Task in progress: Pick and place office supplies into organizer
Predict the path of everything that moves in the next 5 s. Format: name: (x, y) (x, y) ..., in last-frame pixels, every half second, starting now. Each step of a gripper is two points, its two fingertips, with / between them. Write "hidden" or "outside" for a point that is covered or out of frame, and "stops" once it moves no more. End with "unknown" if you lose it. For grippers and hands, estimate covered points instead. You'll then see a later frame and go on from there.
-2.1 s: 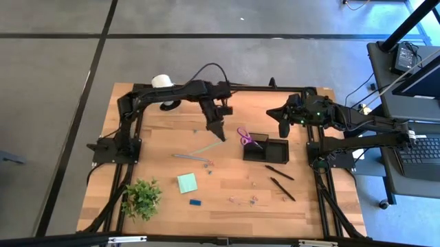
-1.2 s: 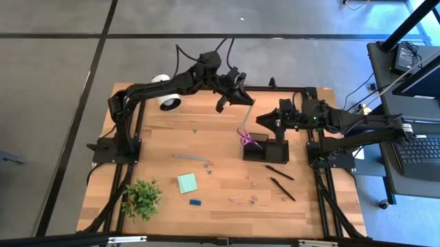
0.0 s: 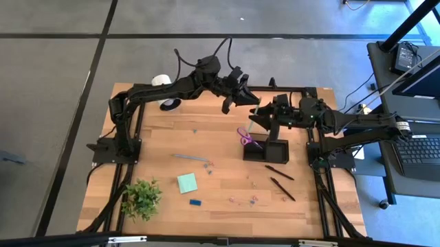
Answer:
light green pen: (254, 115) (255, 115) (255, 115) (257, 120) (258, 126) (258, 130) (258, 135) (258, 138) (255, 138) stops
robot's left gripper: (259, 102)/(259, 103) (259, 101)/(259, 101) (259, 100)/(257, 103) (249, 97)/(245, 102) (244, 113)/(240, 118) (228, 110)/(225, 116) (222, 116)/(220, 122) (223, 117)/(221, 123) (223, 117)/(221, 123) (216, 131)/(212, 137) (196, 142)/(195, 149)
robot's right gripper: (249, 116)/(250, 111) (249, 113)/(250, 112) (249, 114)/(249, 113) (251, 121)/(252, 120) (249, 128)/(250, 127) (250, 133)/(250, 132) (252, 136)/(252, 135) (253, 138)/(254, 136) (252, 138)/(253, 136) (254, 133)/(255, 130) (251, 127)/(253, 120)

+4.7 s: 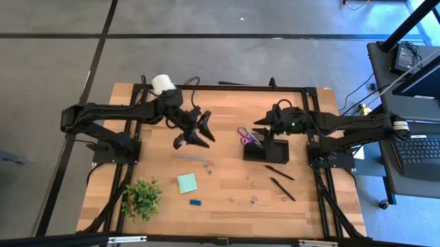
blue-grey pen: (191, 157) (191, 157) (191, 157) (191, 157) (191, 157) (191, 157) (191, 154) (210, 140) (234, 136) (243, 139) (249, 135)
robot's left gripper: (214, 142)/(209, 147) (181, 142)/(181, 149) (175, 150)/(174, 156) (174, 151)/(173, 157) (172, 153)/(172, 158) (173, 154)/(173, 156) (174, 155)/(174, 155) (194, 137)/(194, 138) (222, 115)/(221, 115) (239, 114)/(239, 114) (243, 112)/(243, 112)

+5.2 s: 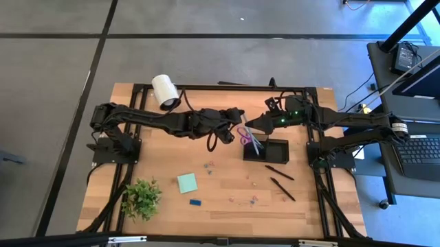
blue-grey pen: (251, 134) (251, 133) (252, 126) (253, 117) (254, 130) (255, 139) stops
robot's left gripper: (243, 111)/(243, 111) (243, 109)/(242, 110) (232, 105)/(231, 112) (225, 113)/(226, 121) (219, 116)/(220, 123) stops
robot's right gripper: (245, 125)/(245, 124) (245, 124)/(245, 124) (246, 117)/(247, 116) (248, 114)/(249, 113) (248, 127)/(249, 126) (251, 135)/(252, 134) (253, 136)/(253, 135) (252, 138)/(253, 134) (251, 141)/(251, 136) (266, 160)/(267, 154) (270, 170)/(273, 165)

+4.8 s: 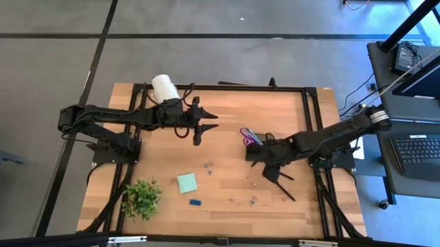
black pen: (279, 172) (279, 172) (279, 172) (279, 172) (280, 175) (269, 151) (258, 136) (258, 139) stops
robot's right gripper: (267, 168)/(269, 163) (272, 172)/(275, 167) (273, 174)/(275, 169) (273, 174)/(274, 172) (272, 174)/(272, 172) (250, 144)/(250, 142) (252, 130)/(252, 128) (254, 138)/(255, 136) (254, 139)/(256, 136) (254, 139)/(257, 133) (258, 161)/(261, 155)

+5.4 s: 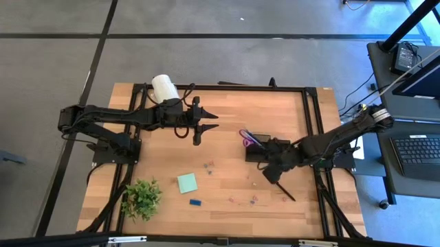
black pen: (283, 189) (283, 189) (283, 189) (279, 185) (274, 181) (269, 177) (262, 153) (256, 134) (256, 139) stops
robot's right gripper: (269, 173)/(275, 168) (270, 182)/(275, 176) (272, 185)/(276, 179) (274, 184)/(275, 182) (274, 183)/(275, 181) (257, 171)/(257, 169) (250, 136)/(251, 134) (249, 129)/(250, 126) (250, 134)/(250, 132) (250, 136)/(252, 133) (250, 138)/(253, 131)

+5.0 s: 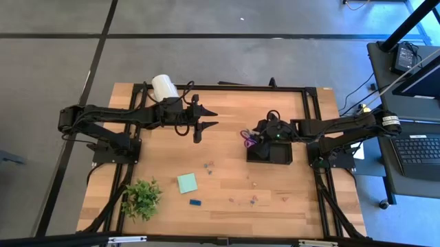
small green potted plant: (142, 199) (142, 199) (142, 199) (141, 199) (137, 202) (133, 205) stops
robot's left gripper: (218, 115)/(218, 122) (211, 127)/(209, 134) (191, 153)/(187, 158) (184, 176)/(180, 181) (177, 181)/(173, 186) (177, 178)/(174, 182) (177, 174)/(174, 177) (174, 173)/(171, 176) (178, 176)/(175, 179) (182, 181)/(178, 184) (182, 182)/(178, 184)
robot's right gripper: (250, 138)/(253, 131) (252, 129)/(256, 120) (252, 128)/(256, 118) (252, 128)/(256, 118) (250, 124)/(255, 115) stops

